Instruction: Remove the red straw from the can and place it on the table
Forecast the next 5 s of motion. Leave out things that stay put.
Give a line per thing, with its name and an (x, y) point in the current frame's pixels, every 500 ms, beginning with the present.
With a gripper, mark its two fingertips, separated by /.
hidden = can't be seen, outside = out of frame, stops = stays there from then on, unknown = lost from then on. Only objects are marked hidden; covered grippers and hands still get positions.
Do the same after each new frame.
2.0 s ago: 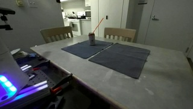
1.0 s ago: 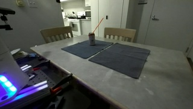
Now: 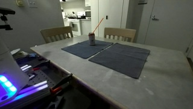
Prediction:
gripper: outside/(65, 0) outside outside/(83, 3) outside/(82, 4) (96, 1)/(85, 5) (97, 7)/(87, 11) (99, 10)/(90, 13) (100, 11)/(91, 14) (100, 11)/(91, 12) (102, 15)/(93, 13) (102, 18)/(94, 15)

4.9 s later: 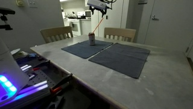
red straw: (96, 28) (96, 28) (96, 28) (96, 28) (96, 28) (95, 28) (95, 28) (95, 27) (95, 27) (96, 26) (96, 23)
gripper: (102, 17)/(93, 15) (104, 19)/(95, 17) (104, 21)/(96, 18) (104, 22)/(96, 19) (101, 23)/(97, 21) (99, 22)/(98, 22) (99, 22)/(98, 21) (99, 21)/(98, 21) (99, 20)/(98, 20) (100, 19)/(99, 19) (100, 14)/(99, 14)

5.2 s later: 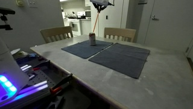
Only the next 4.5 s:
red straw: (96, 21) (94, 20) (87, 20) (84, 25) (83, 27) (84, 28) (85, 27) (84, 26) (82, 44) (81, 46)
gripper: (99, 13)/(99, 13) (97, 11)/(97, 11) (89, 15)/(88, 14) (85, 21)/(84, 21) (85, 25)/(84, 25) (85, 26)/(84, 26) (86, 26)/(85, 25) (84, 25)/(84, 25) (87, 25)/(82, 23) (91, 21)/(83, 17)

